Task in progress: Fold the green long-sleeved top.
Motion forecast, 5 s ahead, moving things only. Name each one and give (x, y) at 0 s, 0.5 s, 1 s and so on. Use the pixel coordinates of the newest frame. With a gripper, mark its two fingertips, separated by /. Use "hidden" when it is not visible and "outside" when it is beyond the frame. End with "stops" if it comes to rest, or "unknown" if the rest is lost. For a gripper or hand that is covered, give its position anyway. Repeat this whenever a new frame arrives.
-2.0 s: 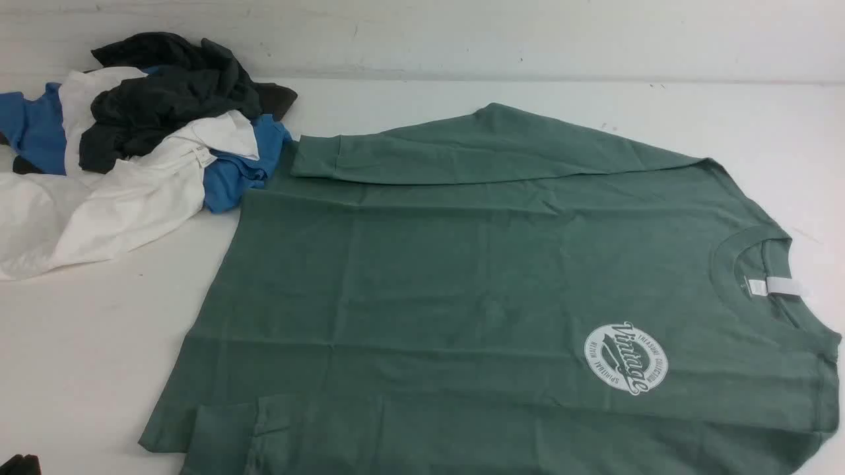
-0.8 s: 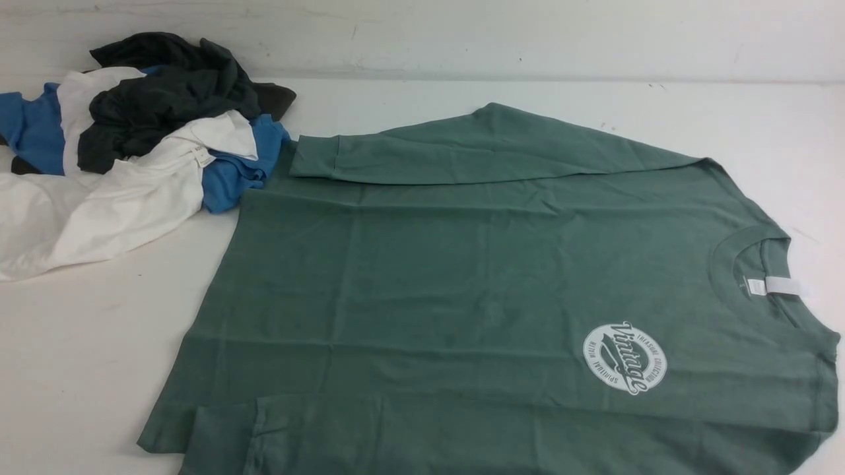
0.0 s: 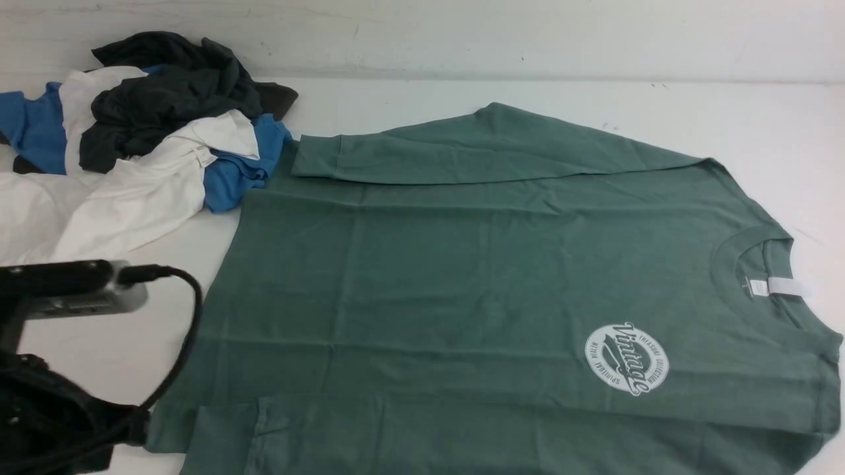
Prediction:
green long-sleeved top: (502, 309) (502, 309) (502, 309) (502, 309) (503, 306) (499, 301) (491, 296) stops
robot's left gripper: (99, 453)/(99, 453) (172, 438)/(172, 438) (179, 418)/(218, 422) (201, 426)/(220, 427) (225, 376)/(226, 376) (261, 145)/(262, 145) (259, 188)/(260, 188) (243, 185)/(271, 192) (277, 133)/(306, 130) (296, 157)/(321, 155) (301, 169)/(315, 168)
robot's right gripper: outside (805, 430)/(805, 430) (799, 452)/(799, 452) (798, 450)/(798, 450) (793, 445)/(793, 445) (792, 432)/(792, 432) (792, 431)/(792, 431) (792, 435)/(792, 435) (791, 440)/(791, 440) (786, 449)/(786, 449) (786, 449)/(786, 449)

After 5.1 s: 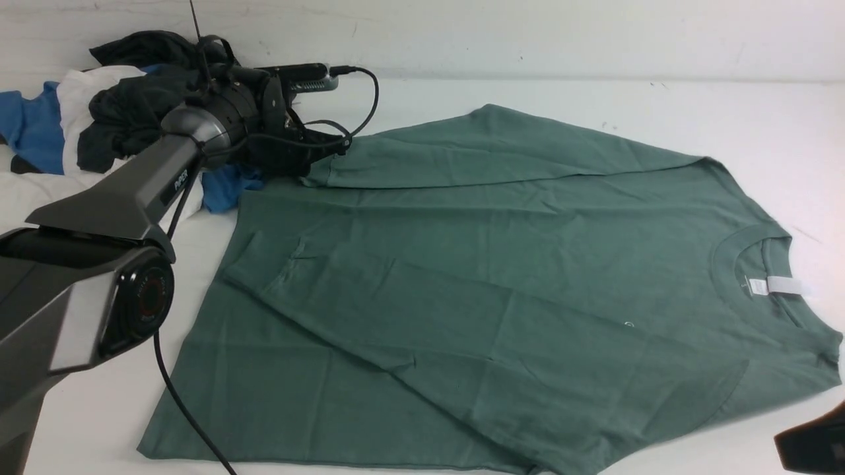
green long-sleeved top: (491, 296) (490, 299) (487, 304) (484, 310) (483, 311) (483, 311) (483, 311) (483, 311) (478, 317) (472, 324) (472, 311)
robot's left gripper: (303, 166)/(305, 166) (276, 130)/(278, 130) (262, 164)/(264, 164) (246, 306)/(248, 306) (219, 307)/(251, 309) (142, 442)/(142, 442) (133, 450)/(134, 450) (122, 443)/(174, 439) (158, 456)/(161, 456) (139, 444)/(141, 444) (118, 429)/(120, 429)
robot's right gripper: (786, 449)/(786, 449) (787, 443)/(787, 443) (800, 441)/(800, 441) (801, 443)/(801, 443) (801, 443)/(801, 443) (798, 418)/(798, 418) (688, 456)/(688, 456) (676, 449)/(676, 448) outside/(624, 457) outside/(597, 458) outside

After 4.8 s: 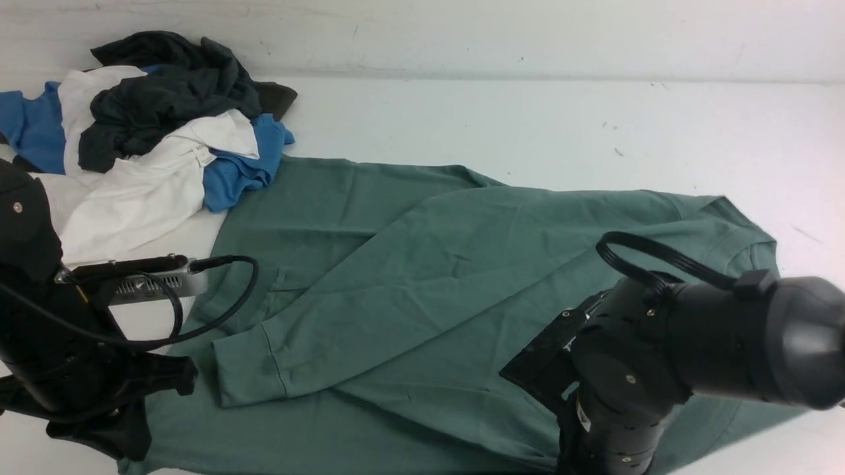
green long-sleeved top: (469, 327) (476, 293) (478, 261) (476, 249) (478, 255) (478, 256) (478, 256) (478, 256) (508, 261) (555, 268) (577, 270)
robot's left gripper: (131, 451)/(133, 450) (129, 313)/(132, 312) (208, 137)/(210, 137) (233, 157)/(237, 156) (216, 153)/(240, 149) (311, 183)/(311, 183) (285, 284)/(285, 284) (268, 196)/(268, 196) (212, 114)/(212, 114) (238, 184)/(238, 184) (394, 236)/(394, 236)
robot's right gripper: outside (647, 379)/(649, 377) (588, 166)/(591, 164) (528, 179)/(536, 174) (545, 179)/(580, 161) (731, 158)/(734, 158) (788, 260)/(841, 265) (749, 286)/(807, 296) (776, 297)/(781, 297) outside outside

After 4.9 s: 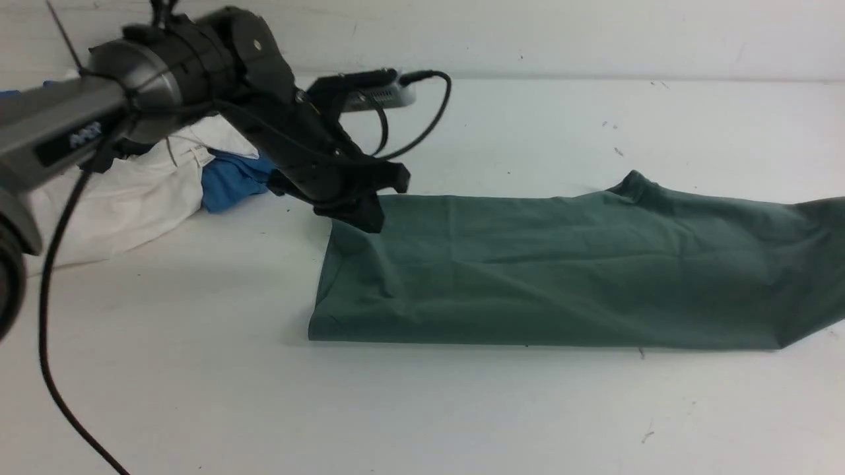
green long-sleeved top: (578, 270) (570, 270) (586, 264) (536, 259) (529, 258) (523, 257) (521, 258) (513, 259) (505, 261) (484, 260) (439, 268)
robot's left gripper: (383, 226)/(383, 226) (349, 265)/(349, 265) (301, 195)/(301, 195) (242, 158)/(242, 158) (285, 226)/(285, 226) (315, 292)/(336, 293) (331, 312)/(346, 314) (329, 267)/(329, 267) (306, 287)/(310, 287) (233, 234)/(255, 238) (116, 182)/(116, 182)
robot's right gripper: outside outside outside (675, 117)/(680, 117) (614, 105)/(618, 105) (617, 105)/(621, 105) (620, 106)/(624, 106) (625, 109)/(630, 109) (625, 109)/(630, 109) (561, 122)/(565, 122) (358, 177)/(362, 177)

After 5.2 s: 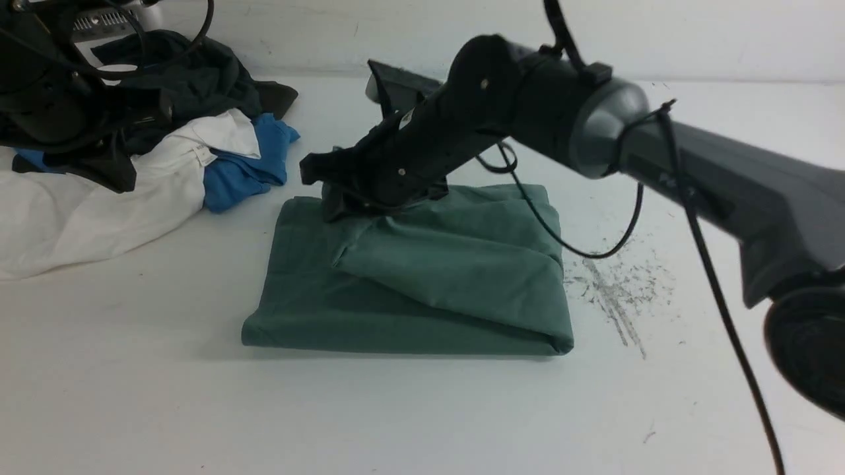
green long-sleeved top: (416, 273) (415, 274) (415, 274) (418, 270) (426, 257) (431, 255) (430, 256) (432, 256) (440, 261) stops
robot's left gripper: (128, 181)/(128, 181) (138, 180)/(138, 180) (302, 237)/(302, 237) (326, 314)/(326, 314) (312, 313)/(312, 313) (314, 252)/(314, 252) (288, 247)/(288, 247) (297, 240)/(297, 240) (294, 249)/(294, 249) (398, 237)/(398, 237) (454, 293)/(454, 293)
robot's right gripper: (323, 207)/(331, 208) (312, 218)/(358, 226) (553, 151)/(554, 151) (499, 253)/(499, 253) (512, 221)/(512, 221) (530, 254)/(530, 254) (572, 323)/(572, 323) (548, 230)/(548, 230) (568, 299)/(569, 299) (561, 165)/(577, 162) (525, 202)/(557, 200)

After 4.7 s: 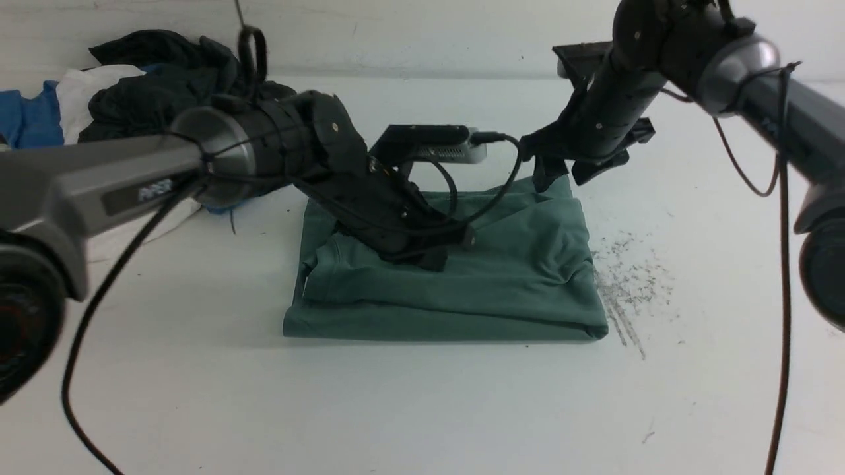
robot's left gripper: (446, 265)/(446, 265) (454, 296)/(454, 296) (454, 300)/(454, 300) (442, 266)/(442, 266) (245, 230)/(245, 230) (89, 352)/(89, 352) (72, 387)/(73, 387) (71, 383)/(71, 383) (63, 380)/(63, 380) (38, 440)/(38, 440) outside
robot's right gripper: (536, 185)/(570, 179) (540, 200)/(545, 200) (545, 191)/(547, 191) (545, 117)/(575, 115) (710, 82)/(711, 82) outside outside outside stops

